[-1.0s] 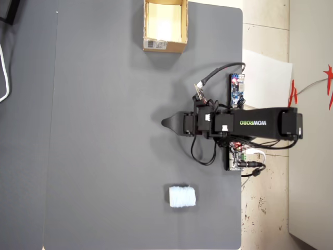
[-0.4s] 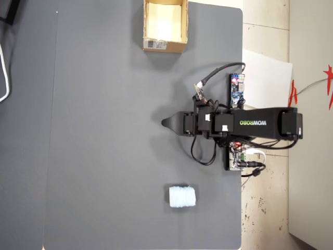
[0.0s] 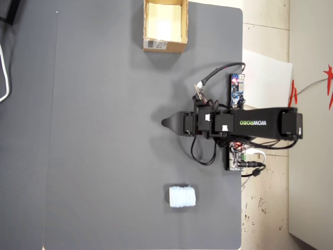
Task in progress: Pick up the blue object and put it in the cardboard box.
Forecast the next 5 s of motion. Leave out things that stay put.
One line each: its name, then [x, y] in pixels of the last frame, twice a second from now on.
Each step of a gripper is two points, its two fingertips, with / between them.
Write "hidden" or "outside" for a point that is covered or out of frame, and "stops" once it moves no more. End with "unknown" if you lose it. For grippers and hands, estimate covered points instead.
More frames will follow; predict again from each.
light blue yarn spool: [182, 197] [182, 197] [182, 197] [182, 197] [182, 197] [182, 197] [182, 197] [182, 197] [182, 197] [182, 197] [174, 196]
black robot gripper: [162, 123]/[164, 123] [162, 123]/[164, 123] [162, 123]/[164, 123] [162, 123]/[164, 123] [162, 132]/[164, 132] [168, 161]/[170, 160] [179, 184]/[181, 182] [175, 205]/[181, 192] [187, 213]/[191, 189] [185, 209]/[188, 189] [175, 208]/[180, 190]

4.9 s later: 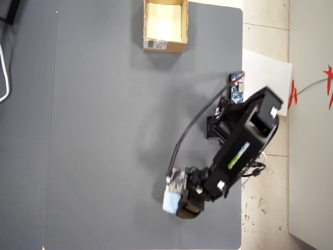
light blue yarn spool: [176, 204] [164, 167] [166, 109] [169, 55] [169, 26] [165, 28] [161, 29] stops
black robot gripper: [178, 215]/[183, 195] [162, 178]/[167, 169] [161, 111]/[165, 112] [162, 50]/[166, 59] [163, 24]/[166, 37] [157, 41]/[159, 52] [152, 58]/[152, 68] [154, 87]/[154, 93] [161, 123]/[163, 123] stops

